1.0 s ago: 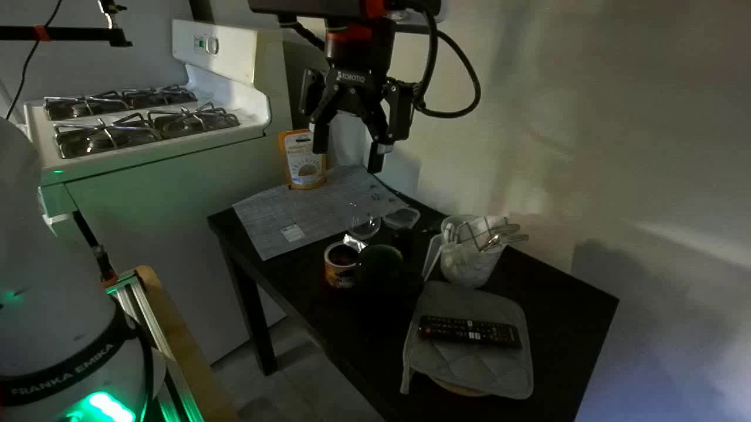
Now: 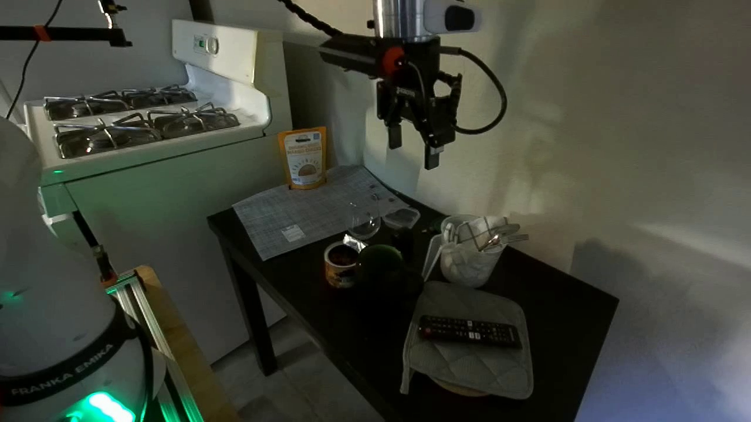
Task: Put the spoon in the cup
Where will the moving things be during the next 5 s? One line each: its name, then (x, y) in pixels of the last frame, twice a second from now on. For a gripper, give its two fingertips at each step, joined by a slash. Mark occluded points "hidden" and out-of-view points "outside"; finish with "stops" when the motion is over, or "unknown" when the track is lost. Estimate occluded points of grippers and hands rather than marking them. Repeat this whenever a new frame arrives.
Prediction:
metal spoon: (490, 238) (490, 238) (490, 238) (490, 238) (490, 238) (490, 238) (491, 237) (492, 237) hidden (494, 233) (479, 224)
clear plastic measuring jug: (467, 251) (467, 251) (467, 251) (467, 251) (467, 251) (467, 251) (468, 251) (473, 252) (482, 252) (475, 246) (458, 238)
white checked cloth: (472, 249) (472, 249) (472, 249) (472, 249) (472, 249) (472, 249) (472, 250) (477, 251) (485, 251) (478, 245) (460, 237)
metal fork: (500, 241) (500, 241) (500, 241) (500, 241) (500, 241) (500, 241) (501, 241) (505, 241) (512, 240) (506, 235) (487, 225)
gripper: (430, 167)/(395, 149) (453, 182)/(423, 162) (470, 180)/(441, 161) (475, 224)/(452, 203) (485, 236)/(463, 215) (487, 237)/(464, 214) (491, 246)/(478, 232) (493, 246)/(490, 243) (498, 250)/(490, 242) (490, 243)/(488, 241) (472, 230)/(470, 229)

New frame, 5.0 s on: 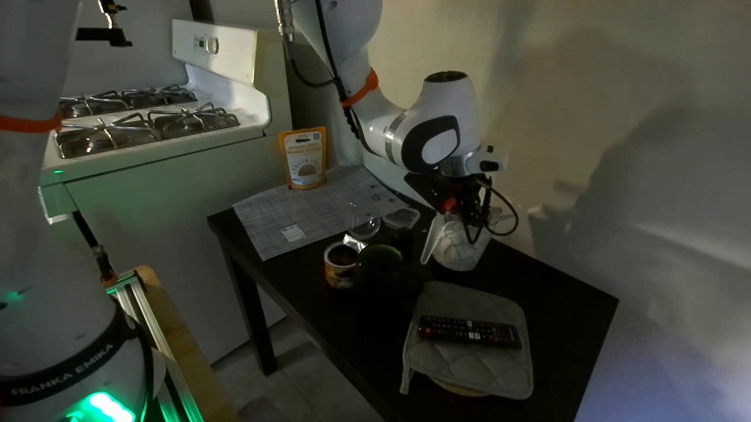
metal spoon: (479, 224) (481, 210) (483, 197) (487, 173) (469, 158) (439, 171) (415, 195) (397, 214) (393, 224) (391, 236) (390, 243)
metal fork: (487, 225) (481, 225) (476, 224) stops
gripper: (472, 230)/(470, 229) (457, 226)/(456, 224) (461, 210)/(459, 209) (487, 180)/(485, 178) (468, 160)/(466, 159) (426, 187)/(424, 186) (413, 200)/(411, 198) (393, 219)/(392, 218) (392, 230)/(391, 228) (387, 247)/(386, 245) (386, 259)/(386, 257)

